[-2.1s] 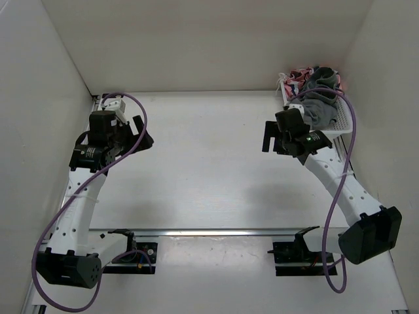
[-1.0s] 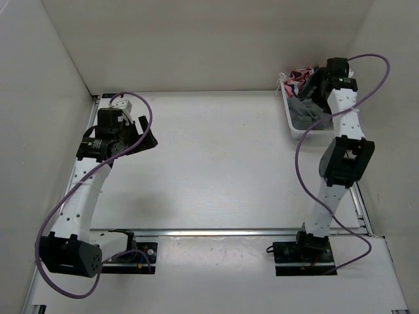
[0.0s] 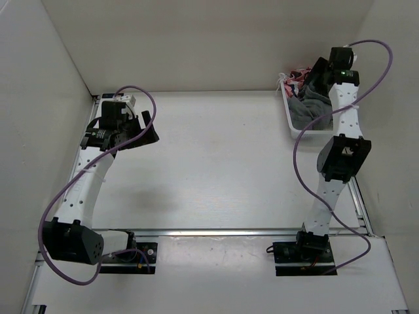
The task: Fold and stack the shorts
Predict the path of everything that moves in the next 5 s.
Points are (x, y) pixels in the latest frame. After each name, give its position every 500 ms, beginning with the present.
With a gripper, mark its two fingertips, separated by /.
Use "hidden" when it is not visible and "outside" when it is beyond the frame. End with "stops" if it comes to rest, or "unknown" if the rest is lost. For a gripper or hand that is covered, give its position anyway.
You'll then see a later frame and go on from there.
grey shorts: (315, 101) (315, 101) (302, 70) (242, 150) (215, 188) (215, 188) (215, 188) (215, 186) (215, 181) (204, 113) (212, 128)
robot's left gripper: (137, 143)/(158, 137) (137, 143)/(158, 138) (144, 148)/(163, 140) (132, 136)/(152, 125) (152, 183)/(171, 174) (155, 214)/(171, 201) (162, 200)/(162, 200) (152, 206)/(169, 194) (159, 193)/(159, 193) (126, 82)/(127, 82) (142, 164)/(155, 153)
robot's right gripper: (309, 85)/(328, 95) (311, 110)/(311, 110) (306, 31)/(306, 31) (212, 146)/(226, 144) (242, 147)/(259, 150) (209, 134)/(226, 133) (210, 141)/(210, 141) (214, 129)/(214, 129) (216, 127)/(216, 127) (256, 59)/(256, 59) (266, 149)/(281, 150)

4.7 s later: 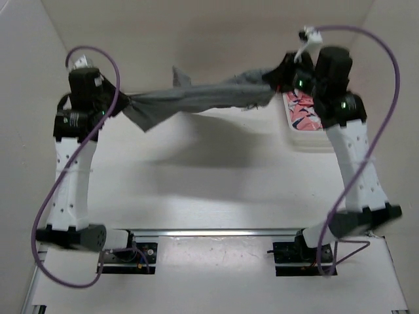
grey shorts: (200, 98) (224, 156) (224, 157) (224, 157) (225, 150) (232, 158) (220, 133) (207, 142) (208, 158) (211, 166) (211, 167)
robot's left gripper: (127, 98)/(128, 98) (147, 176)/(158, 167) (148, 186)/(161, 175) (154, 181)/(155, 180) (156, 174)/(156, 174) (166, 177)/(166, 177) (160, 130)/(160, 130) (106, 93)/(106, 93) (106, 101)/(106, 101) (137, 99)/(154, 88) (156, 153)/(165, 149)
robot's right gripper: (264, 75)/(264, 75) (274, 170)/(288, 175) (254, 194)/(262, 209) (251, 192)/(255, 206) (260, 182)/(260, 182) (277, 191)/(277, 191) (284, 147)/(284, 147) (313, 112)/(313, 112) (308, 130)/(308, 130) (254, 115)/(274, 118) (265, 150)/(281, 155)

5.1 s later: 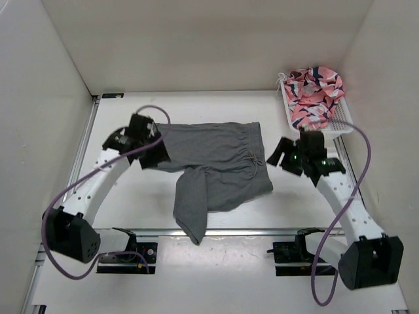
grey shorts: (211, 167) (211, 167) (209, 166) (207, 164) (206, 164) (206, 164) (207, 162) (205, 153) (204, 143) (202, 139) (200, 139)
robot's left gripper: (157, 165)/(170, 160) (168, 201)/(181, 197) (171, 191)/(171, 191) (142, 177)/(161, 170) (152, 200)/(168, 192) (161, 221)/(175, 213) (166, 208)/(167, 208) (153, 158)/(153, 157) (149, 135)/(149, 135) (141, 128)/(151, 119) (139, 147)/(155, 135)
robot's right gripper: (267, 161)/(282, 167) (258, 189)/(270, 202) (263, 187)/(263, 187) (262, 176)/(273, 187) (267, 176)/(277, 184) (266, 179)/(275, 188) (267, 184)/(267, 184) (273, 171)/(273, 171) (265, 138)/(265, 138) (247, 106)/(259, 114) (252, 126)/(266, 135)

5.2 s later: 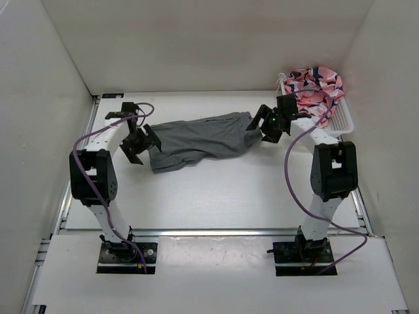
grey shorts: (200, 139) (200, 141) (205, 156) (208, 167) (208, 167) (208, 167) (210, 168) (214, 168) (206, 167) (191, 168) (187, 169)
robot's left gripper: (144, 163)/(160, 151) (160, 164)/(160, 164) (153, 168)/(153, 168) (143, 178)/(159, 168) (143, 164)/(159, 155) (143, 165)/(159, 155) (143, 165)/(159, 156) (143, 172)/(159, 163) (149, 175)/(163, 167) (152, 174)/(166, 166) (153, 173)/(166, 166)
robot's right gripper: (248, 129)/(262, 139) (253, 141)/(254, 141) (261, 165)/(263, 166) (263, 179)/(280, 190) (260, 172)/(273, 181) (262, 177)/(275, 189) (262, 180)/(267, 186) (272, 177)/(273, 178) (254, 145)/(255, 145) (193, 146)/(194, 146) (180, 157)/(182, 156)

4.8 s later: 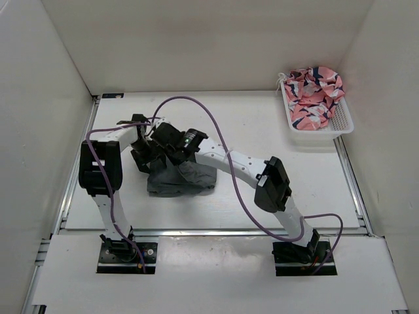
grey shorts: (181, 171) (196, 165) (204, 164) (204, 164) (196, 166) (194, 166) (194, 166) (194, 166) (197, 167) (203, 167) (204, 167)
robot's left gripper: (153, 174)/(166, 166) (167, 169)/(179, 163) (173, 165)/(185, 159) (165, 167)/(167, 166) (167, 170)/(167, 170) (148, 171)/(158, 165) (169, 155)/(188, 151) (177, 163)/(178, 163) (178, 160)/(178, 160) (171, 172)/(186, 168) (177, 150)/(181, 149)
robot's right gripper: (178, 157)/(179, 157) (212, 143)/(214, 143) (221, 138)/(222, 138) (218, 139)/(220, 138) (193, 149)/(194, 148) (174, 162)/(192, 148) (220, 148)/(238, 150) (212, 162)/(225, 165) (224, 164)/(224, 164) (230, 168)/(249, 170) (227, 148)/(227, 148)

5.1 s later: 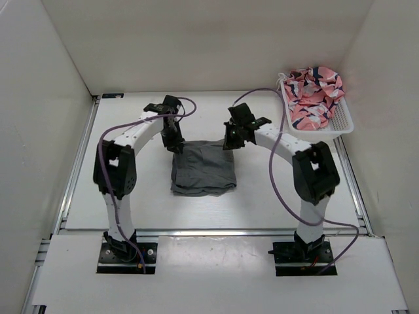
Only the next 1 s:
robot's left gripper: (178, 153)/(181, 152) (172, 153)/(185, 150) (135, 143)/(158, 136)
robot's right gripper: (224, 148)/(224, 148) (223, 145)/(228, 145) (269, 140)/(293, 146)

